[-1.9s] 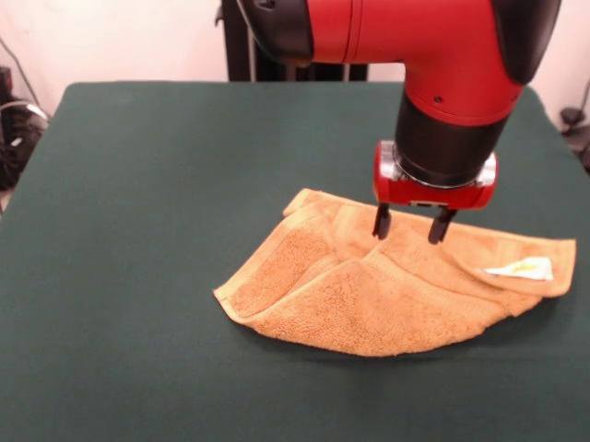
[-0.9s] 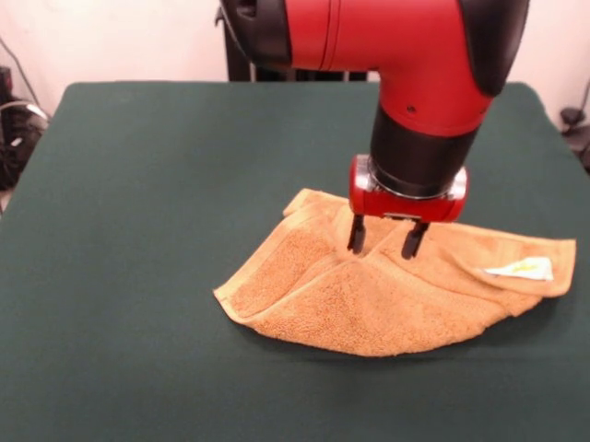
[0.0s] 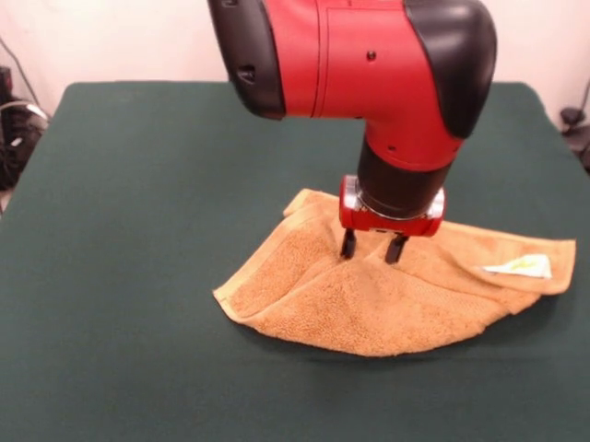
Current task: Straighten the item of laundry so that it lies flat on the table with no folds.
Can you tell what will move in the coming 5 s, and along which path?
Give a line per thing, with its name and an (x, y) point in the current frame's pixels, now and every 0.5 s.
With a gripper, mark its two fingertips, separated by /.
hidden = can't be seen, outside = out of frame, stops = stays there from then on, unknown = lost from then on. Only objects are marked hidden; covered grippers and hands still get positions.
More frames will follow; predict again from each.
orange towel: (385, 276) (383, 277) (383, 277) (383, 280) (381, 286) (377, 294) (374, 298) (373, 300) (372, 301) (371, 306) (371, 312)
gripper: (385, 260)/(360, 257) (377, 262)/(377, 262) (377, 262)/(377, 262) (377, 265)/(377, 265) (376, 271)/(376, 271) (373, 278)/(373, 278) (370, 277)/(370, 277) (370, 261)/(370, 261) (371, 269)/(371, 269) (373, 304)/(373, 304) (376, 328)/(376, 328)

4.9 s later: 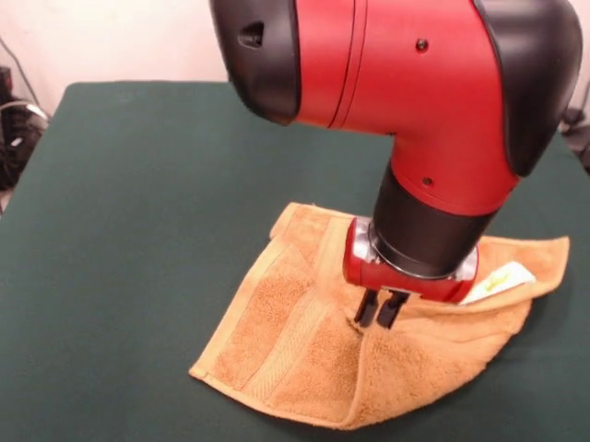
orange towel: (371, 312) (371, 311) (371, 309) (368, 309) (369, 309) (374, 305) (379, 301) (382, 303) (377, 311) (373, 321) (372, 325)
gripper: (375, 327)/(375, 327) (380, 318)/(380, 318) (373, 295)/(373, 295) (366, 300)/(366, 300) (388, 302)/(388, 302) (440, 303)/(440, 303) (487, 311)/(487, 311) (502, 323)/(502, 323) (474, 331)/(474, 331) (460, 347)/(412, 336) (415, 365)/(369, 352)

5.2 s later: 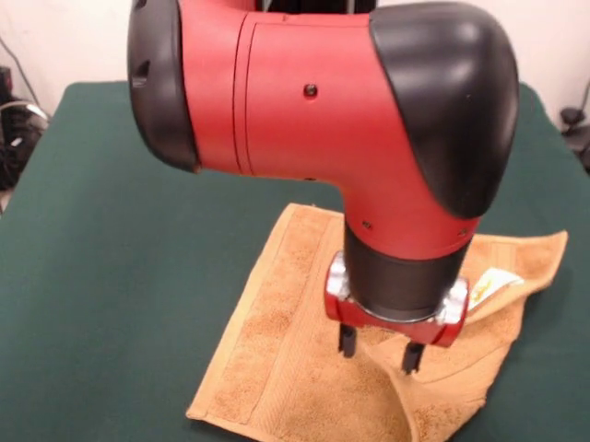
gripper: (402, 371)/(357, 357) (363, 399)/(319, 383) outside outside outside outside (384, 440)/(334, 426) (389, 419)/(339, 404) (389, 390)/(340, 375) (390, 390)/(341, 375) (396, 383)/(349, 368)

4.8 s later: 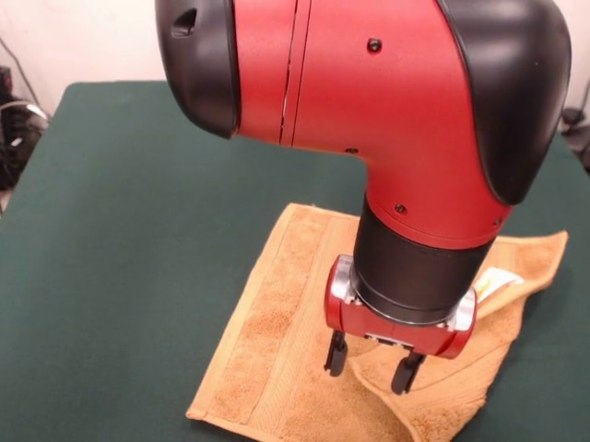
orange towel: (372, 326) (372, 326) (372, 326) (372, 326) (373, 326) (373, 327) (373, 327) (374, 328) (376, 329) (382, 334) (387, 340)
gripper: (395, 386)/(347, 371) (411, 364)/(366, 351) (412, 357)/(368, 344) (397, 354)/(355, 340) (402, 361)/(361, 346) (407, 364)/(368, 351) (396, 360)/(396, 360) (396, 360)/(396, 360) (401, 363)/(401, 363) (443, 374)/(443, 374) (471, 386)/(471, 386)

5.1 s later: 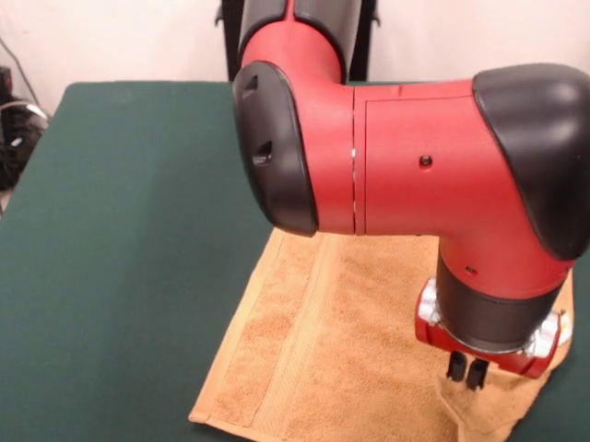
orange towel: (388, 341) (388, 344) (388, 347) (386, 349) (388, 349) (392, 352) (397, 357) stops
gripper: (471, 387)/(471, 387) (467, 412)/(467, 412) (473, 440)/(473, 440) outside (471, 418)/(471, 418) (552, 431)/(552, 431) outside outside outside outside/(489, 440) (467, 415)/(405, 400)

